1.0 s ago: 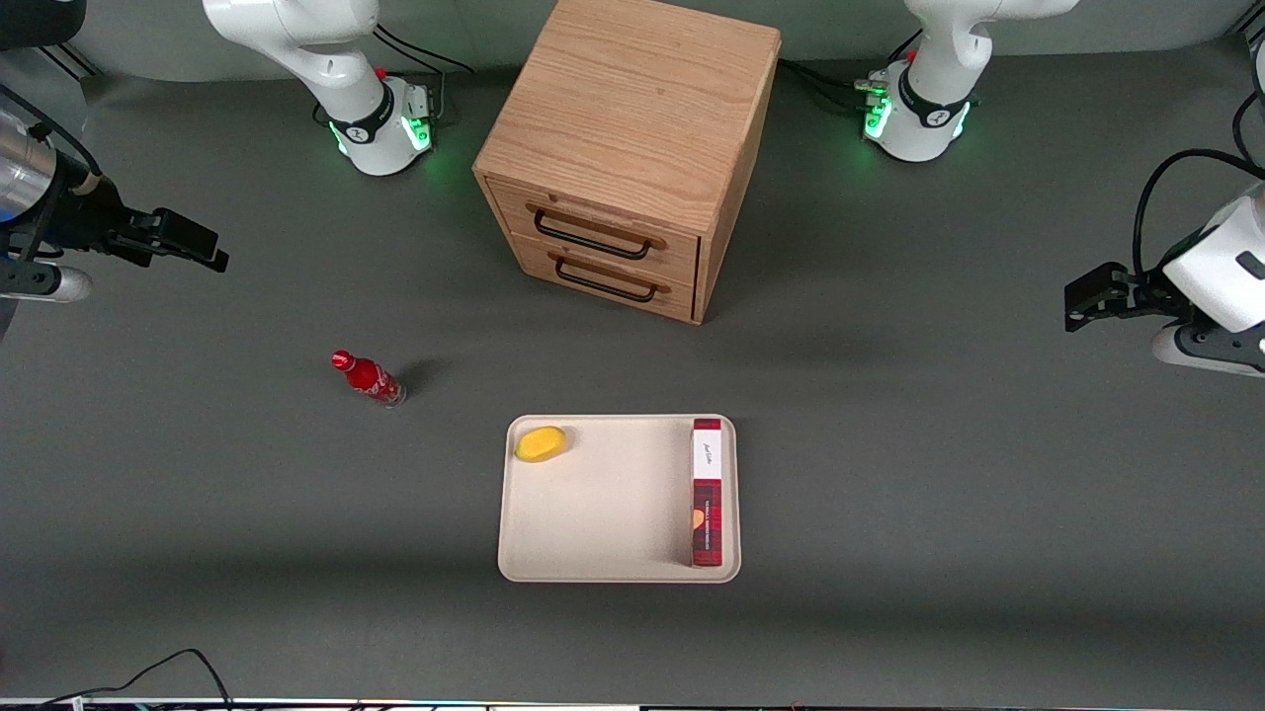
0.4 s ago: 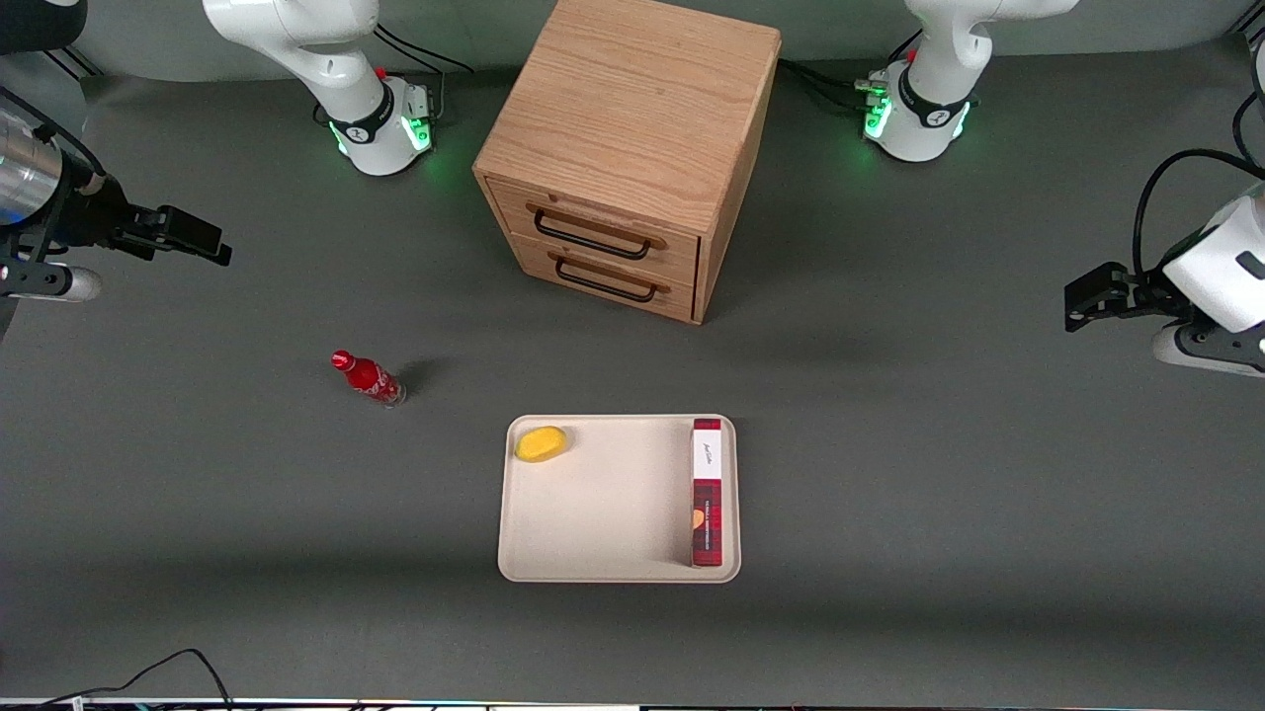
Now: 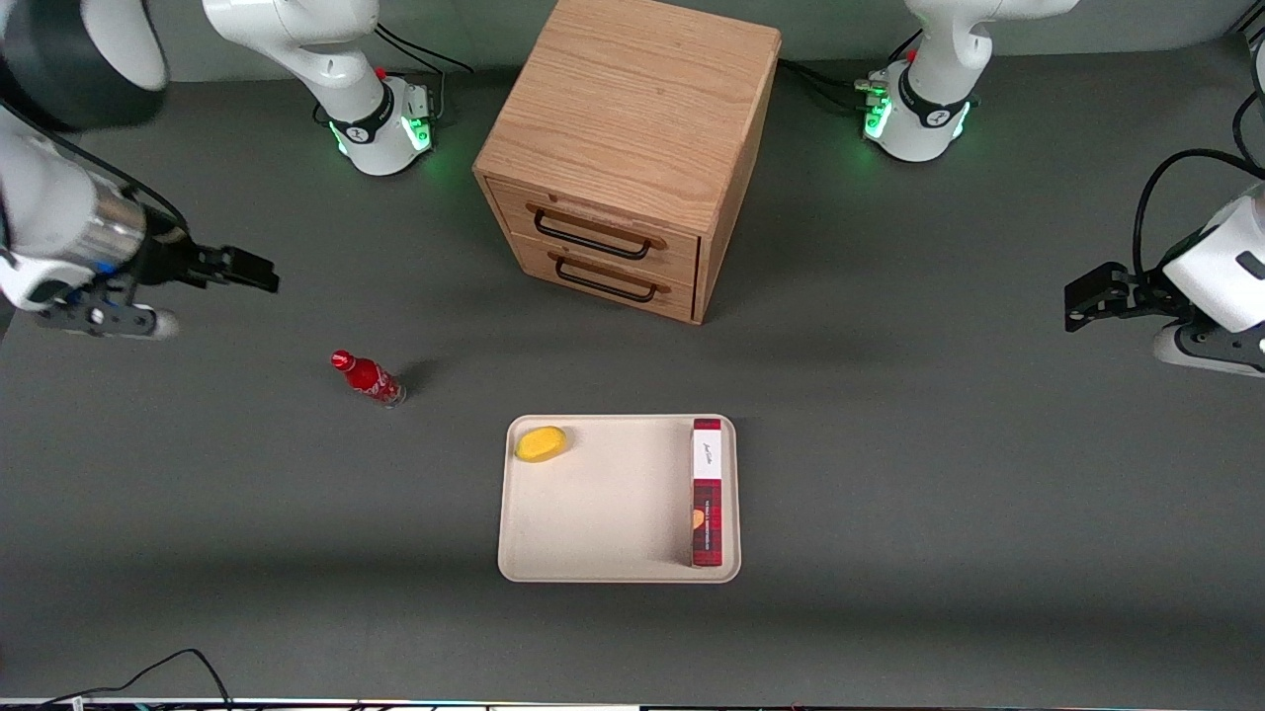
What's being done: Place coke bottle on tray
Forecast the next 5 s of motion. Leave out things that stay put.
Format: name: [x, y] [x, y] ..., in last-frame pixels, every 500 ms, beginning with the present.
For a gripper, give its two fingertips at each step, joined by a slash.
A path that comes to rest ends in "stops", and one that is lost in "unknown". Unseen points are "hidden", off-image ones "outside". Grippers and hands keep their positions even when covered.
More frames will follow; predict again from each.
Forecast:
red coke bottle: [368, 377] [368, 377] [368, 377] [368, 377] [353, 369] [315, 347] [313, 346] [435, 442] [519, 511] [516, 521] [516, 521]
gripper: [210, 281]/[275, 285] [306, 337]/[360, 342] [318, 361]/[370, 366] [336, 367]/[369, 371] [340, 363]/[360, 365] [247, 316]/[272, 317] [255, 323]/[283, 325] [423, 439]/[446, 450] [497, 496]/[515, 509] [483, 501]/[517, 524] [353, 401]/[422, 429]

